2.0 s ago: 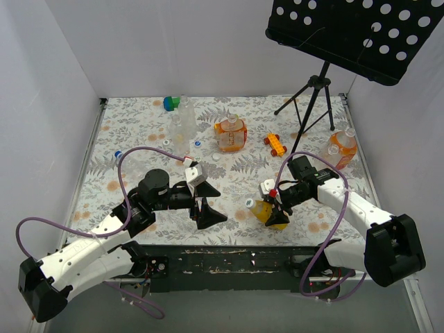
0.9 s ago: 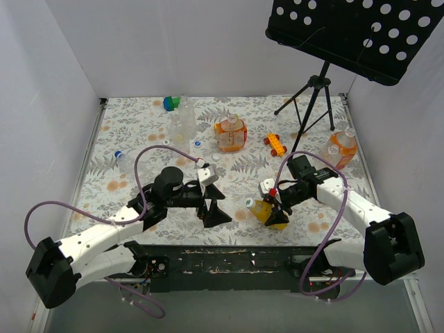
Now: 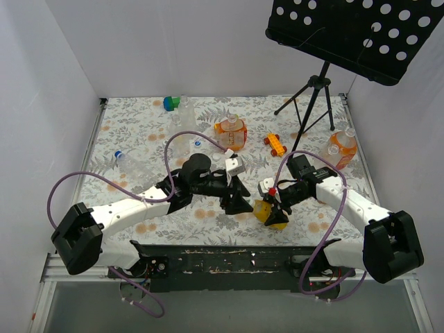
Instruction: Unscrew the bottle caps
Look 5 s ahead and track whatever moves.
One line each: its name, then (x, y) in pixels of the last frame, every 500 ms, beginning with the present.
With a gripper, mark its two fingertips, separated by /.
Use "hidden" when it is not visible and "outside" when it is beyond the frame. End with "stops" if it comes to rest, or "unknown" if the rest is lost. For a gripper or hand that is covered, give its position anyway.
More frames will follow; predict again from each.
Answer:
robot's left gripper: (250, 196)/(253, 209) (251, 195)/(254, 198) (245, 190)/(249, 187) (225, 186)/(243, 189) (226, 188)/(233, 215) (240, 187)/(241, 215) (248, 192)/(248, 209) (250, 195)/(251, 201) (245, 197)/(250, 197) (239, 196)/(252, 194) (220, 182)/(239, 189)

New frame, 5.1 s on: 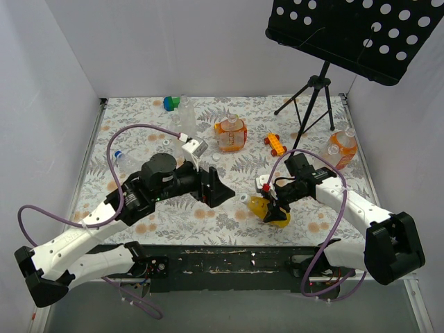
robot's left gripper: (218, 180)/(235, 192) (221, 183)/(232, 208) (223, 186)/(231, 213) (224, 191)/(230, 219) (226, 192)/(231, 221) (231, 190)/(236, 218) (236, 192)/(240, 219) stops

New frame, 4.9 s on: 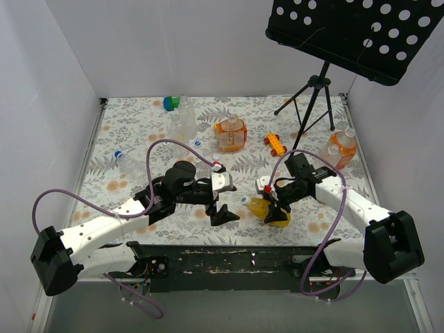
robot's left gripper: (237, 190)/(240, 218) (237, 190)/(240, 218) (236, 190)/(238, 218) (235, 190)/(238, 219) (235, 190)/(238, 219) (234, 190)/(237, 219) (234, 190)/(237, 219) (235, 191)/(237, 219) (235, 191)/(237, 220) (241, 192)/(243, 218) (247, 198)/(247, 205)

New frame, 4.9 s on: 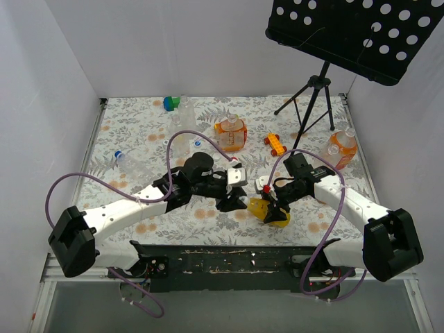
robot's left gripper: (246, 197)/(247, 207) (245, 197)/(248, 203) (241, 199)/(247, 198) (229, 187)/(248, 187) (218, 180)/(233, 199) (222, 182)/(232, 208) (225, 183)/(233, 211) (234, 187)/(238, 215) (242, 191)/(244, 209) (244, 200)/(245, 206) (240, 200)/(245, 202)

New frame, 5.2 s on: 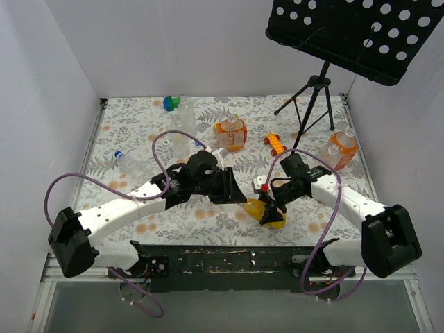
white bottle cap: (241, 201) (242, 200) (241, 199) (239, 198) (233, 192) (219, 187) (204, 186) (191, 182) (191, 182) hidden hidden
robot's left gripper: (240, 200)/(245, 199) (240, 198)/(245, 196) (239, 199)/(245, 195) (237, 198)/(243, 194) (234, 197)/(239, 193) (227, 185)/(231, 180) (196, 186)/(202, 184) (184, 181)/(193, 179) (197, 170)/(217, 169) (232, 188)/(242, 193) (240, 187)/(245, 189)
robot's right gripper: (260, 222)/(256, 208) (260, 221)/(256, 207) (260, 221)/(256, 207) (258, 217)/(254, 203) (256, 216)/(252, 201) (261, 219)/(258, 205) (263, 220)/(259, 206) (263, 221)/(259, 206) (259, 219)/(257, 205) (254, 214)/(252, 201) (253, 214)/(252, 201)

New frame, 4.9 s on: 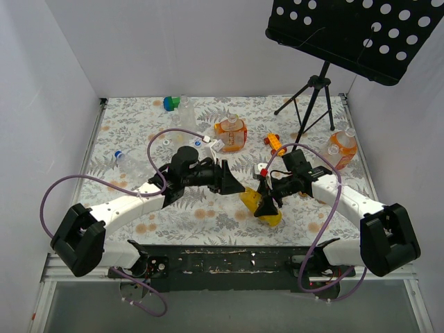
yellow juice bottle: (260, 206) (260, 207) (240, 203) (219, 176) (211, 162) stops
robot's left gripper: (239, 187)/(245, 189) (241, 187)/(245, 188) (229, 181)/(234, 183) (211, 153)/(218, 155) (207, 142)/(215, 145) (196, 133)/(219, 140) (175, 115)/(201, 120) (160, 124)/(185, 128) (156, 132)/(182, 136) (155, 134)/(181, 138) (155, 135)/(181, 140)
robot's right gripper: (253, 214)/(252, 201) (254, 215)/(253, 202) (253, 215)/(251, 196) (257, 209)/(256, 190) (257, 208)/(257, 189) (259, 207)/(260, 187) (271, 193)/(275, 169) (283, 167)/(299, 144) (283, 166)/(301, 145) (284, 164)/(302, 144) (285, 161)/(304, 144)

